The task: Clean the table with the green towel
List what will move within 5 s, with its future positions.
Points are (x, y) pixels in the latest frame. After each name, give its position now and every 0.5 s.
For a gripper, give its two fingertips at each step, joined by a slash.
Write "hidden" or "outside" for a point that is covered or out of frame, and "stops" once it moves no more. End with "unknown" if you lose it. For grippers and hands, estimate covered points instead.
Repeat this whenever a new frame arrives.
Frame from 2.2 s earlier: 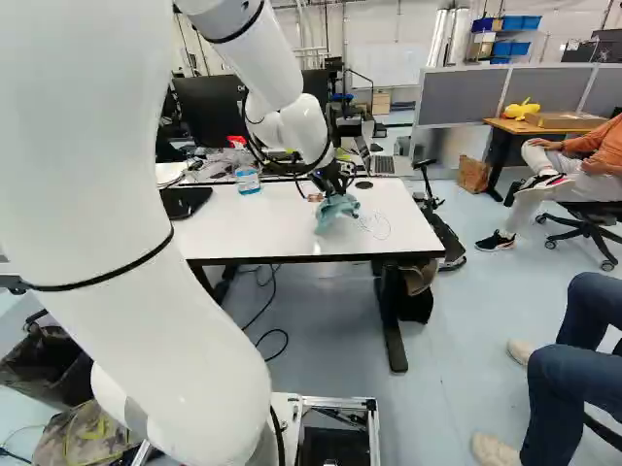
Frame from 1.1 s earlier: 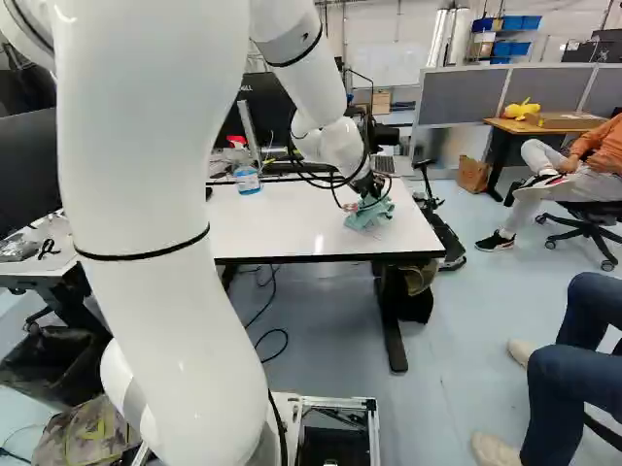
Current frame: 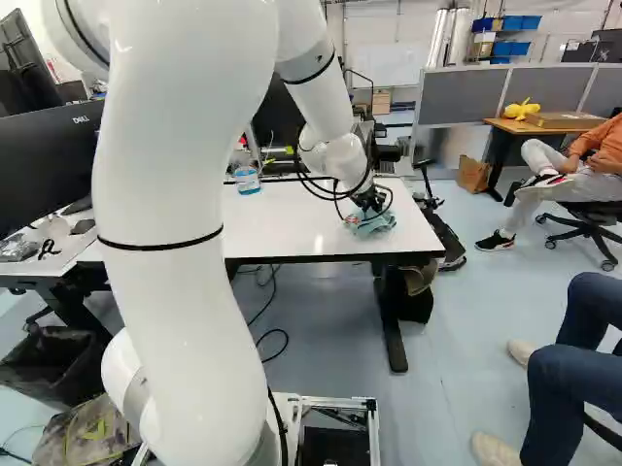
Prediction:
green towel: (370, 220) (369, 222) (370, 222) (374, 219) (378, 224) (378, 231) (368, 238) (360, 234) (364, 228) (368, 221) (374, 222)
robot's right gripper: (376, 215)/(380, 216) (374, 218)/(379, 219) (374, 217)/(379, 218) (383, 214)/(388, 215) (391, 219)/(396, 221) (389, 228)/(394, 229) (378, 234)/(383, 236) (368, 229)/(373, 230) (367, 220)/(371, 221) (375, 215)/(380, 216) (387, 217)/(392, 218)

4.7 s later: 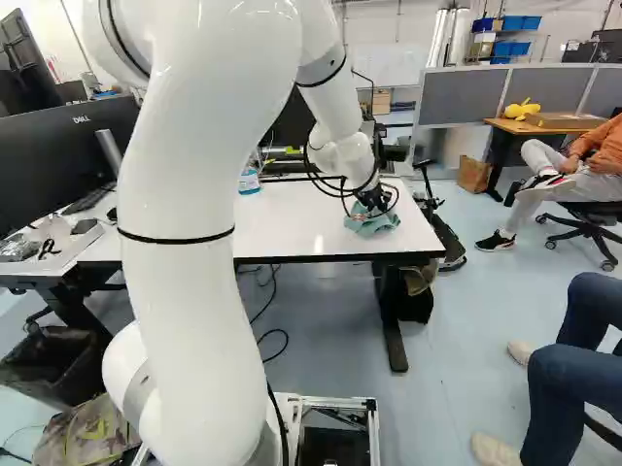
green towel: (371, 218) (375, 225) (379, 231) (371, 237) (359, 238) (354, 231) (354, 223) (353, 221) (351, 221) (350, 221) (340, 223)
robot's right gripper: (381, 215)/(385, 216) (388, 220)/(393, 221) (391, 229)/(396, 230) (382, 235)/(387, 236) (367, 235)/(372, 236) (361, 226)/(366, 227) (360, 218)/(365, 219) (373, 217)/(378, 218) (372, 213)/(377, 214) (360, 213)/(365, 213) (347, 216)/(353, 216)

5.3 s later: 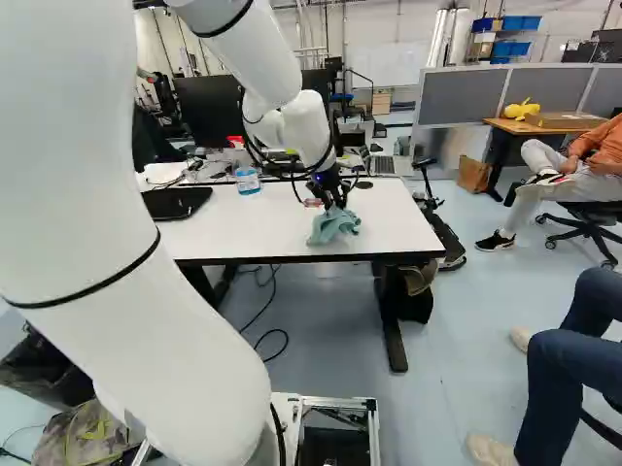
green towel: (333, 224) (330, 226) (349, 222) (364, 226) (375, 231) (377, 235) (375, 239) (374, 239) (373, 240) (367, 234) (360, 235)
robot's right gripper: (340, 217)/(345, 218) (337, 218)/(342, 219) (354, 212)/(360, 212) (371, 216)/(376, 217) (385, 220)/(390, 222) (387, 225)/(392, 227) (383, 235)/(388, 237) (383, 235)/(388, 236) (382, 236)/(388, 237) (374, 229)/(379, 230) (364, 231)/(370, 232)

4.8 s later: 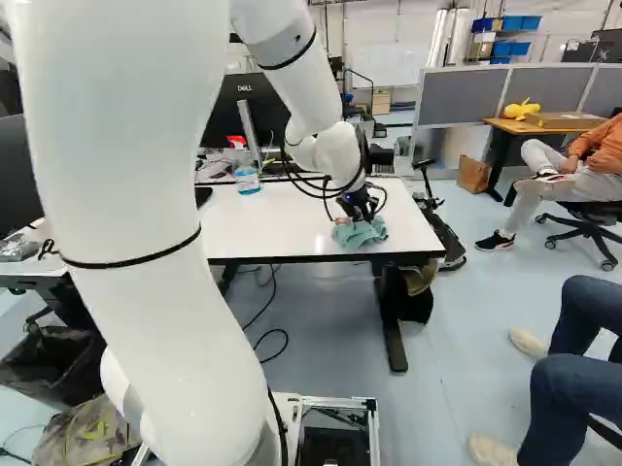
green towel: (360, 232) (362, 240) (372, 244) (380, 240) (373, 236) (364, 238) (365, 241) (374, 241) (375, 237) (367, 232) (354, 231)
robot's right gripper: (366, 228)/(371, 229) (368, 237)/(374, 238) (383, 240)/(388, 242) (391, 234)/(396, 236) (379, 229)/(384, 230) (365, 231)/(370, 232) (374, 237)/(379, 238) (384, 236)/(390, 237) (385, 228)/(390, 230) (375, 222)/(381, 223) (360, 223)/(366, 224)

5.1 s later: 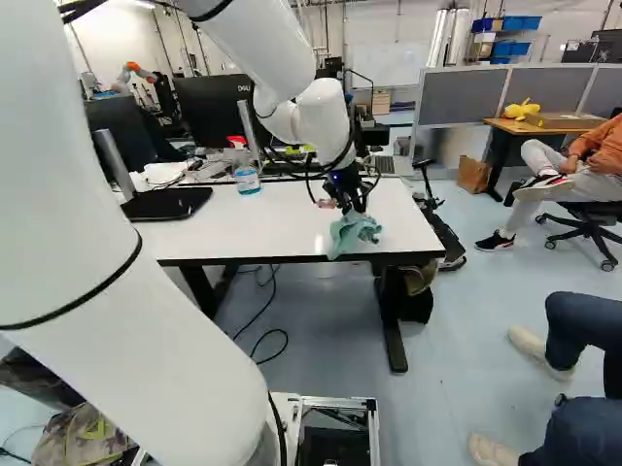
green towel: (352, 231) (343, 222) (331, 216) (318, 212) (304, 207) (290, 207) (275, 205) (258, 205) (251, 207) (254, 218) (255, 218)
robot's right gripper: (358, 223)/(364, 224) (347, 215)/(353, 216) (335, 209)/(340, 209) (321, 205)/(326, 205) (307, 201)/(312, 201) (293, 200)/(298, 200) (278, 199)/(282, 198) (261, 198)/(266, 198) (248, 197)/(253, 197) (238, 197)/(262, 195) (231, 195)/(268, 192)

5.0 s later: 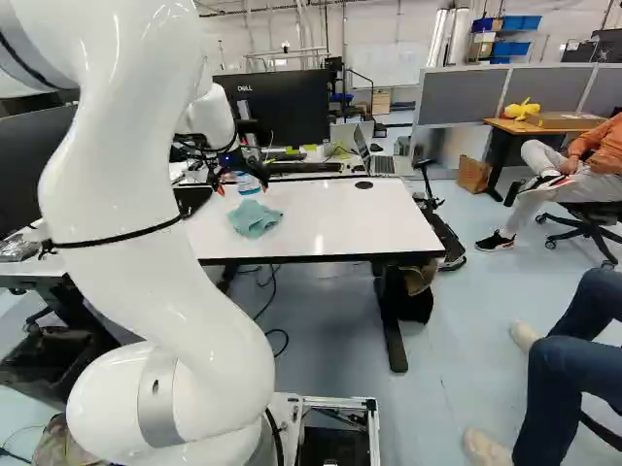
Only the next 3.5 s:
robot's right gripper: (231, 195)/(268, 192) (234, 196)/(272, 194) (241, 198)/(278, 196) (249, 202)/(286, 200) (257, 207)/(295, 205) (262, 213)/(302, 212) (265, 218)/(306, 218) (265, 222)/(308, 222)

